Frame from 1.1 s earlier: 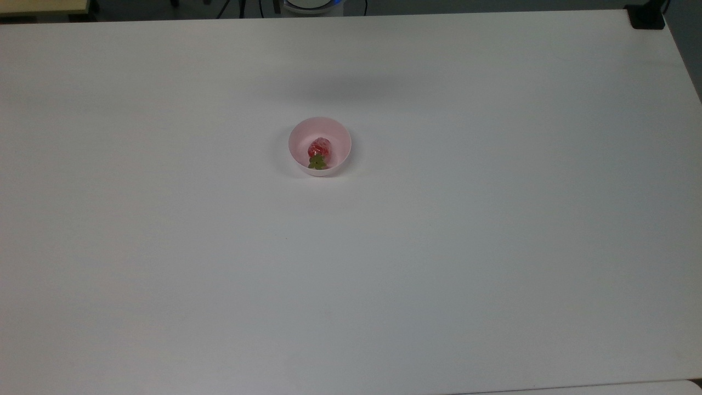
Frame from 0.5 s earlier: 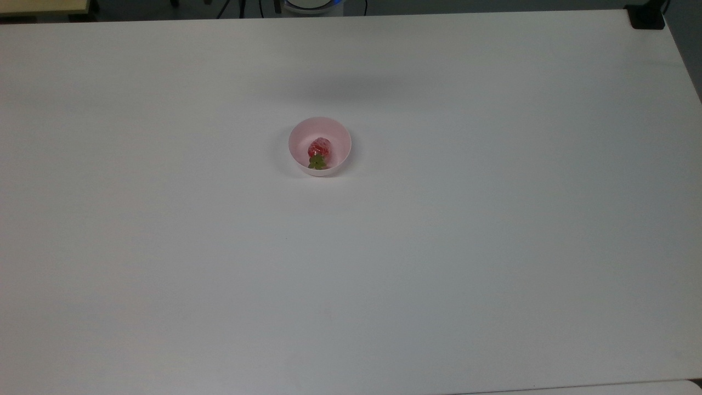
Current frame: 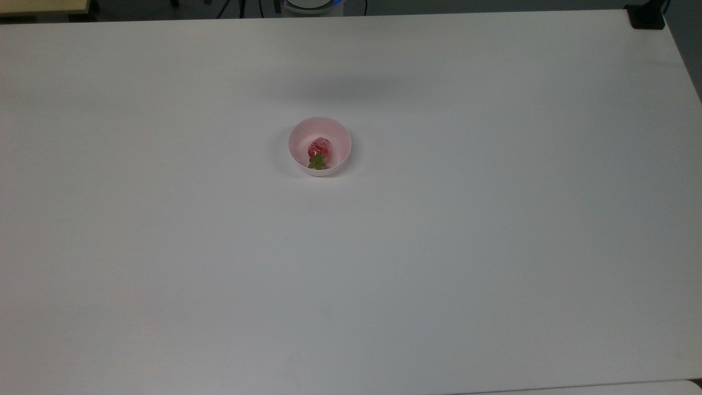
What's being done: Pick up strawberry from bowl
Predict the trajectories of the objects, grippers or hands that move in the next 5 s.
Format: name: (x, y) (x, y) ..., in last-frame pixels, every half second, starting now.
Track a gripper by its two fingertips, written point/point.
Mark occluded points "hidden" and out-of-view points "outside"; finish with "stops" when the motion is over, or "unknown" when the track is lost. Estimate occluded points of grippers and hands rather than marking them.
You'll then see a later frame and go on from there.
red toy strawberry: (319, 153) (319, 153) (319, 153) (319, 153) (319, 153) (320, 153) (321, 153) (319, 152) (300, 153) (261, 159) (236, 176)
black robot gripper: outside (208, 19)/(278, 19) (237, 64)/(298, 60) (283, 111)/(327, 113) (308, 139)/(340, 143) (310, 150)/(343, 156) (304, 156)/(338, 161) (304, 158)/(331, 163) (288, 160)/(312, 166) (252, 168)/(276, 172) (222, 182)/(252, 184)

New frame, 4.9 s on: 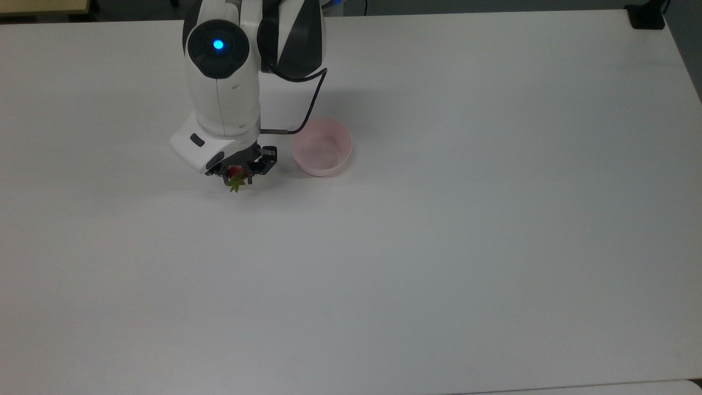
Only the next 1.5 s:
black robot gripper: (226, 182)/(250, 183) (208, 183)/(258, 185) (198, 145)/(256, 154) (208, 59)/(272, 75)

